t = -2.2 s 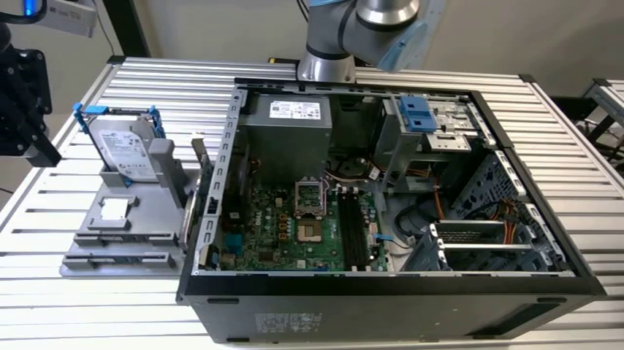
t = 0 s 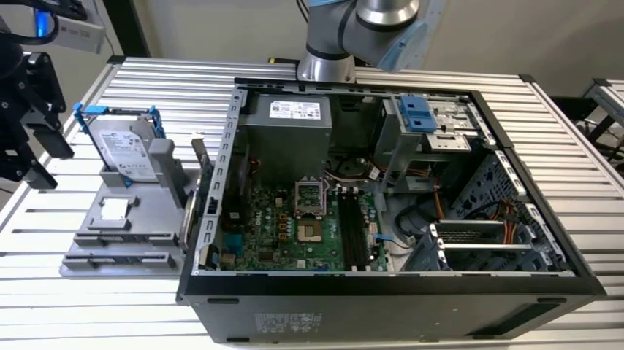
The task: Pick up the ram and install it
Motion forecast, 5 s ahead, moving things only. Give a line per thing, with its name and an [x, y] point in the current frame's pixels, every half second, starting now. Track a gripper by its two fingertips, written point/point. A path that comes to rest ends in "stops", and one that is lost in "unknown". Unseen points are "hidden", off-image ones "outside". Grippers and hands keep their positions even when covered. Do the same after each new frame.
gripper: [67, 132]/[30, 196] [71, 138]/[37, 202] [75, 143]/[42, 207] [78, 148]/[45, 211] [80, 151]/[48, 214] [80, 151]/[49, 214] [83, 155]/[52, 217] [87, 160]/[57, 222] [90, 164]/[62, 226] [94, 168]/[67, 229] [97, 173]/[71, 233]

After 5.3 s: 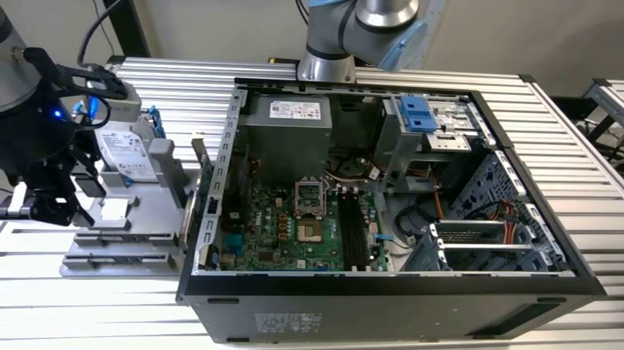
gripper: [99, 175]/[73, 236] [102, 180]/[78, 240] [105, 184]/[81, 243] [108, 189]/[85, 247] [110, 194]/[87, 252] [112, 200]/[90, 258] [113, 206]/[91, 266] [114, 212]/[93, 271] [117, 216]/[96, 274] [119, 219]/[99, 278] [121, 223]/[101, 281]

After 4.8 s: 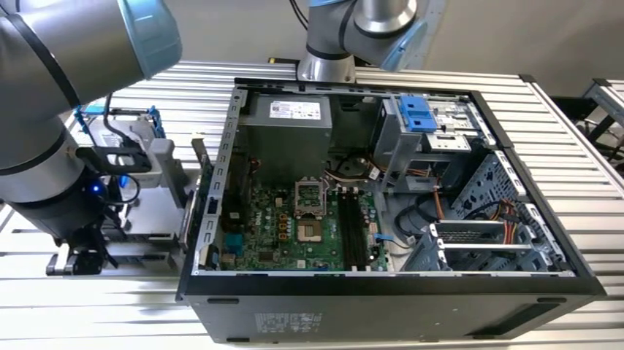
gripper: [120, 221]/[100, 279] [122, 224]/[102, 282] [124, 227]/[104, 285] [126, 227]/[107, 283] [127, 227]/[108, 283] [127, 227]/[108, 283] [127, 227]/[108, 283] [127, 227]/[108, 283] [127, 227]/[108, 283] [121, 258]/[121, 258] [121, 258]/[121, 258]

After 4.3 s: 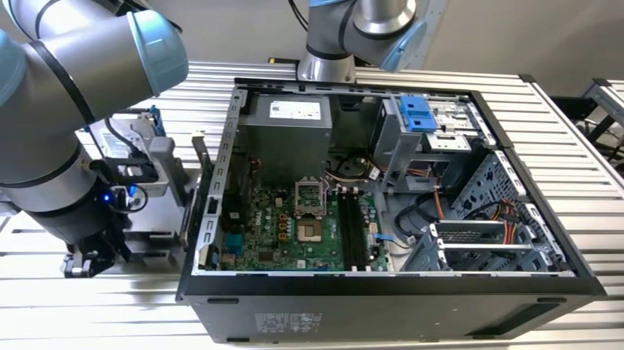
RAM stick: [119, 257] [119, 257] [118, 256] [117, 254] [115, 253] [113, 251] [112, 249] [109, 247] [107, 245] [105, 242] [103, 240]
gripper: [121, 258]/[121, 258] [121, 258]/[121, 258] [121, 257]/[121, 257] [119, 255]/[119, 255] [118, 254]/[118, 254] [117, 252]/[117, 252] [115, 250]/[115, 250] [113, 247]/[113, 247] [111, 244]/[111, 244] [109, 242]/[109, 242] [107, 239]/[107, 239]

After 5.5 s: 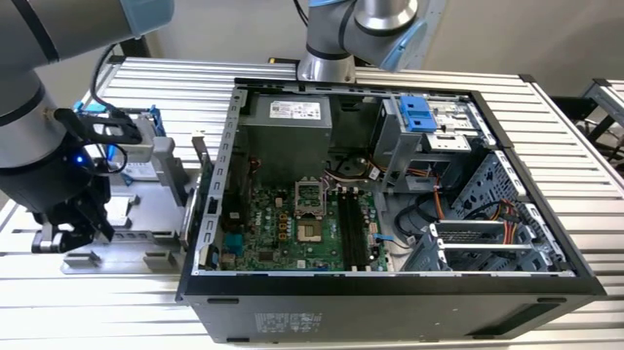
RAM stick: [100, 236] [98, 233] [95, 229] [92, 226] [88, 222] [85, 218] [82, 214] [78, 209] [74, 204] [69, 197] [63, 191]
gripper: [104, 236]/[104, 236] [101, 232]/[101, 232] [98, 229]/[98, 229] [95, 225]/[95, 225] [93, 222]/[93, 222] [90, 218]/[90, 218] [87, 215]/[87, 215] [83, 210]/[83, 210] [79, 204]/[79, 204] [74, 198]/[74, 198] [68, 191]/[68, 191]

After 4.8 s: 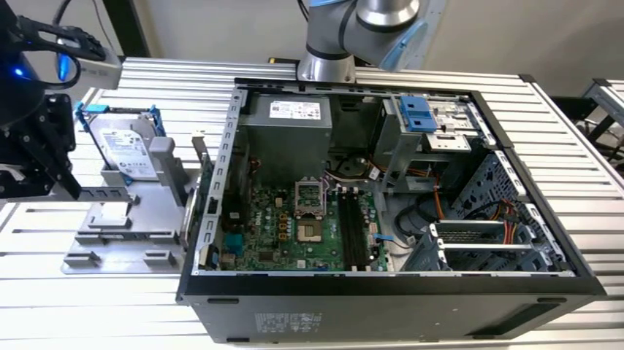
RAM stick: [65, 193] [60, 187] [54, 179] [49, 172] [46, 170] [46, 170] [51, 170] [63, 170] [80, 170] [98, 170] [115, 170]
gripper: [70, 194]/[70, 194] [64, 186]/[64, 186] [58, 179]/[58, 179] [53, 172]/[53, 172] [51, 169]/[51, 169] [51, 169]/[51, 169] [54, 169]/[54, 169] [67, 169]/[67, 169] [85, 169]/[85, 169] [104, 169]/[104, 169] [123, 170]/[123, 170]

